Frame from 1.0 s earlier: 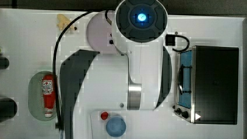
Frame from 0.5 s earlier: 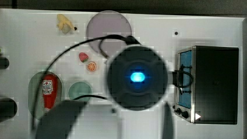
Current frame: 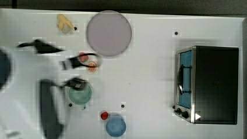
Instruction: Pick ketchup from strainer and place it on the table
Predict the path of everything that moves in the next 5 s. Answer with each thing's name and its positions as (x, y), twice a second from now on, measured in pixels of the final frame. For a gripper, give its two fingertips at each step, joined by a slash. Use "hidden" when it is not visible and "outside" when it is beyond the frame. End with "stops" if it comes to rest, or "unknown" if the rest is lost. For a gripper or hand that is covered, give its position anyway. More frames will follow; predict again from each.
red ketchup bottle: hidden (49, 94) (49, 94) (50, 94) (51, 94) (49, 95) (42, 91) (33, 85) (78, 71) hidden hidden
gripper: (79, 82)/(56, 72) (40, 95)/(17, 94) (41, 87)/(20, 88) (51, 88)/(33, 88) (57, 92)/(41, 91) (53, 91)/(42, 90) (41, 93)/(28, 90) (35, 85)/(20, 82) (76, 64)/(62, 60) (138, 57)/(126, 51) (151, 72)/(140, 65)

